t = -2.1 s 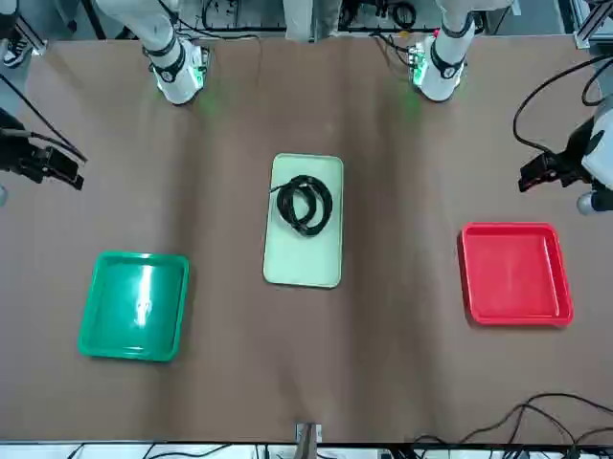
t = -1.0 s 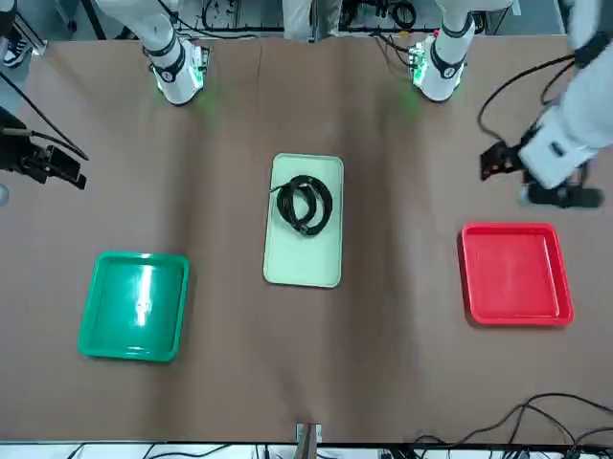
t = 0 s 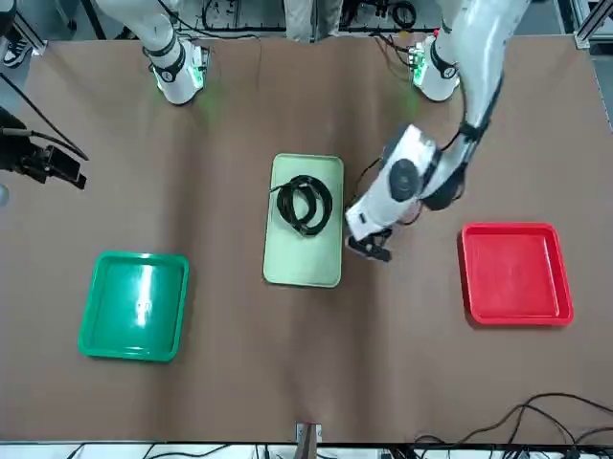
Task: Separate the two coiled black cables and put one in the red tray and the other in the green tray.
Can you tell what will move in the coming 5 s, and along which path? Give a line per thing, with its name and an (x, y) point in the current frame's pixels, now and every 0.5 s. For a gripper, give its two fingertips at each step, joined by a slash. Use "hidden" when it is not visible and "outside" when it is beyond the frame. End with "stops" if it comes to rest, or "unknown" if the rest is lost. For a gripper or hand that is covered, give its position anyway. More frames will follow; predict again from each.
small coiled black cable: (297, 204) (297, 204) (297, 204) (298, 206) (298, 214) (291, 222) (276, 212) (255, 203) (238, 199) stops
large coiled black cable: (308, 206) (308, 206) (309, 206) (310, 208) (309, 214) (303, 219) (289, 208) (271, 200) (256, 195) (252, 194) (249, 193)
left gripper: (82, 188)/(86, 178) (83, 188)/(87, 178) (90, 190)/(93, 180) (100, 193)/(103, 183) (125, 199)/(127, 189) (162, 202)/(161, 194) (183, 202)/(180, 193) (200, 215)/(198, 198) (211, 211)/(207, 194) (214, 207)/(210, 193) (216, 204)/(212, 193)
right gripper: (352, 232)/(349, 217) (321, 223)/(317, 207) (312, 218)/(308, 204) (311, 216)/(308, 204) (308, 215)/(305, 206) (302, 210)/(299, 202) (298, 196)/(294, 188) (289, 185)/(285, 177) (275, 180)/(271, 172) (271, 178)/(267, 170) (268, 177)/(264, 169)

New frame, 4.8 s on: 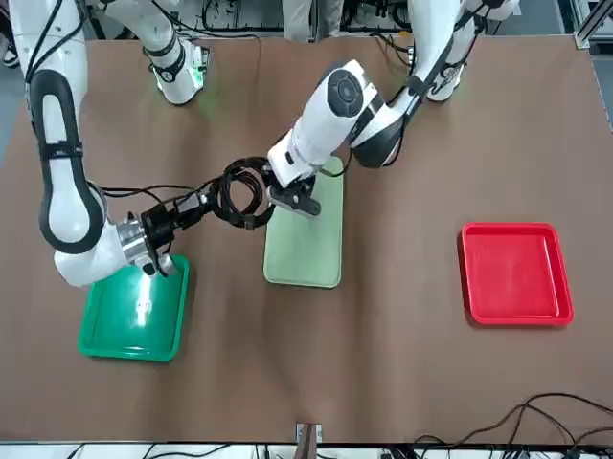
small coiled black cable: (236, 197) (236, 197) (234, 197) (227, 199) (204, 211) (166, 242) (148, 273) (147, 283) (147, 290) stops
large coiled black cable: (249, 193) (249, 193) (248, 193) (253, 196) (274, 208) (332, 234) (410, 258) (473, 267) (512, 269) (516, 275) (511, 276)
left gripper: (216, 205)/(213, 192) (215, 203)/(212, 194) (213, 203)/(210, 196) (206, 206)/(204, 198) (184, 214)/(182, 207) (148, 240)/(147, 233) (133, 268)/(132, 262) (133, 281)/(132, 272) (123, 291)/(122, 282) (77, 284)/(79, 274) (54, 254)/(58, 244)
right gripper: (268, 177)/(264, 169) (268, 177)/(264, 169) (269, 177)/(265, 170) (273, 181)/(269, 174) (293, 194)/(289, 187) (352, 222)/(348, 214) (431, 250)/(429, 242) (498, 260)/(496, 252) (538, 260)/(537, 253) (547, 266)/(548, 255) (544, 272)/(547, 256)

